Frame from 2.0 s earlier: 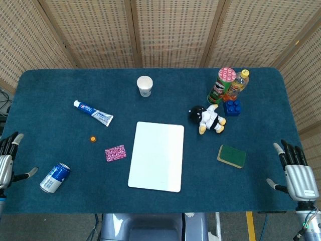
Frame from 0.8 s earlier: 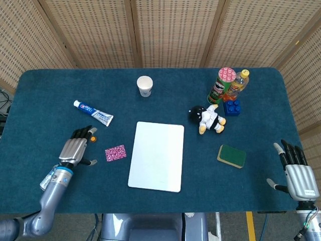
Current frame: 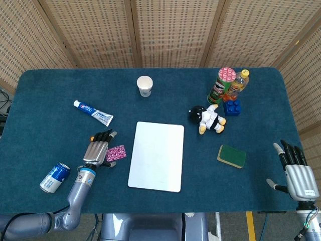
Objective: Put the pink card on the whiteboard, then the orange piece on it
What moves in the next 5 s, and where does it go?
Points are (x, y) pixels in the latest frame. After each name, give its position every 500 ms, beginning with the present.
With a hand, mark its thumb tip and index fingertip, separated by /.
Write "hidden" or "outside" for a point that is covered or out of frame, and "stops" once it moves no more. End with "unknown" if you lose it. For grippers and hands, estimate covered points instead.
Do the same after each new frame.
pink patterned card: (115, 153) (115, 153) (115, 153) (113, 150) (113, 150) (113, 150) (113, 150) (113, 150) (113, 153) (109, 150) (115, 147)
left robot hand: (115, 163)/(116, 133) (115, 164)/(116, 134) (110, 161)/(109, 131) (101, 155)/(100, 127) (104, 159)/(108, 140) (107, 158)/(110, 140) (110, 159)/(114, 141) (112, 159)/(116, 142) (111, 160)/(114, 145) (108, 155)/(109, 145) (114, 151)/(114, 143)

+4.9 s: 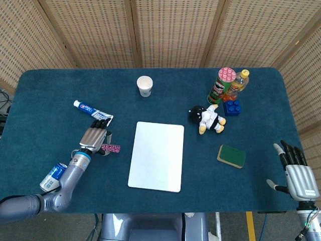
pink patterned card: (110, 148) (137, 146) (149, 148) stops
small round orange piece: hidden (93, 139) (93, 139) hidden (93, 139) (93, 139) (93, 139) (93, 139) (92, 139) (95, 137) (116, 134)
left robot hand: (109, 152)/(109, 144) (136, 150)/(136, 141) (139, 151)/(148, 122) (115, 148)/(120, 125) (93, 144)/(95, 131) (92, 144)/(93, 134) (92, 144)/(93, 134) (93, 143)/(94, 135) (93, 143)/(93, 135) (96, 141)/(96, 133) (116, 139)/(117, 130)

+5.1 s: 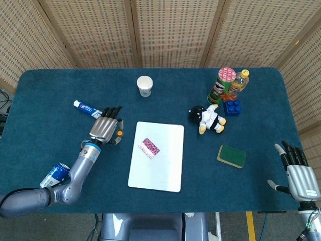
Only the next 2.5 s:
small round orange piece: (120, 133) (144, 142) (150, 145) stops
left robot hand: (120, 138)/(121, 129) (145, 147)/(146, 139) (149, 149)/(152, 141) (149, 152)/(155, 134) (135, 146)/(141, 115) (116, 136)/(119, 100)

